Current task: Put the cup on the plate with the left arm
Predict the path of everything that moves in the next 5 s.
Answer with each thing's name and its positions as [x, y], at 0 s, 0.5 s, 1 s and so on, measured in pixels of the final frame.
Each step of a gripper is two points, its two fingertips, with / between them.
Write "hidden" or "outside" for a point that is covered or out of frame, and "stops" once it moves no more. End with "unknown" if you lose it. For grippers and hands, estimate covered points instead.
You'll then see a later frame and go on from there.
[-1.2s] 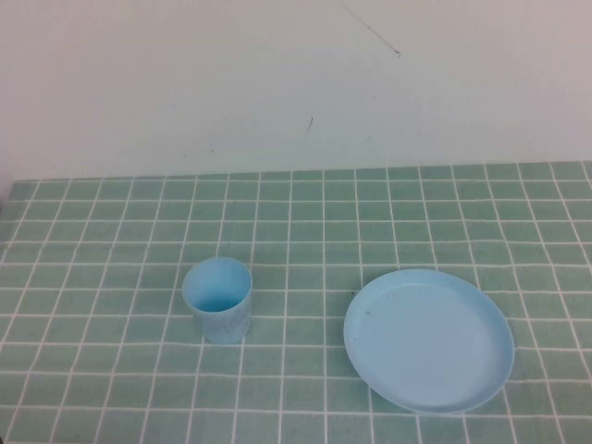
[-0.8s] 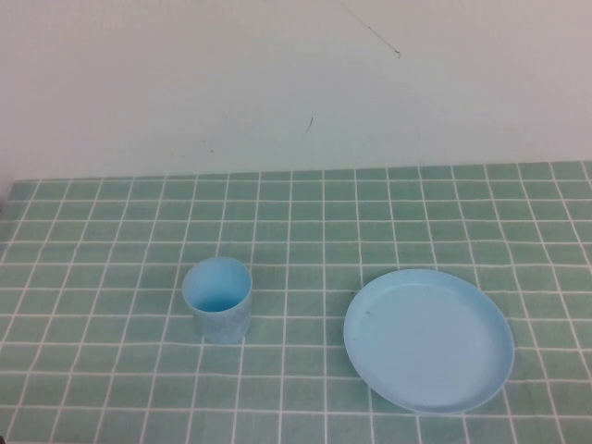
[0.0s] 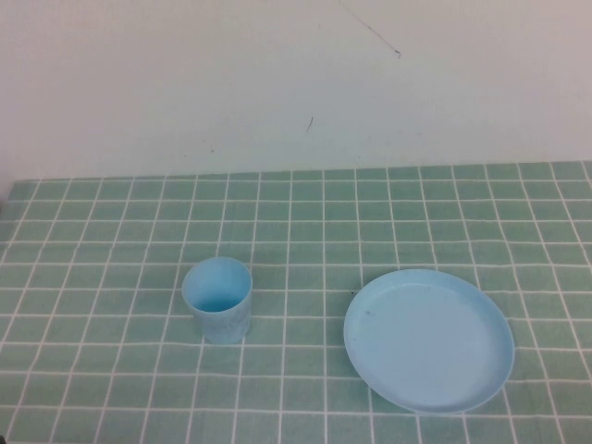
light blue cup: [218, 300] [218, 300] [218, 300] [218, 300] [218, 300] [218, 300] [218, 300] [218, 300] [221, 298] [261, 261] [359, 237]
robot's left gripper: outside outside outside outside outside [126, 215]/[126, 215] [169, 257]/[171, 258] [167, 274]/[211, 277] [190, 294]/[203, 295] [209, 262]/[210, 262] [347, 221]/[348, 221]

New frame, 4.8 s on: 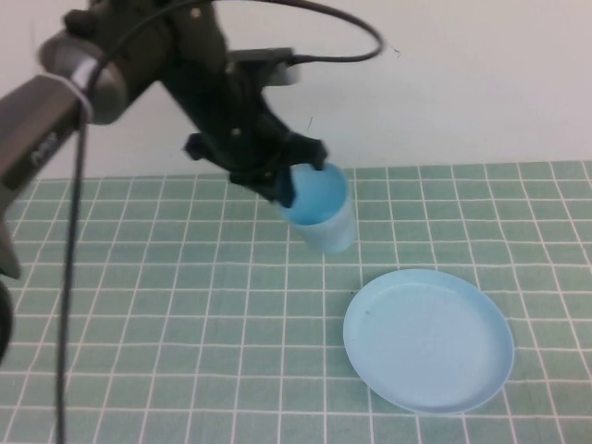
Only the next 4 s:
light blue cup: [317, 208] [423, 280] [418, 299] [413, 318] [411, 326] stops
robot's left gripper: [289, 206]/[290, 206] [392, 268]/[393, 269] [383, 313]/[394, 318] [347, 194]/[351, 196] [185, 166]/[185, 166] outside outside outside outside

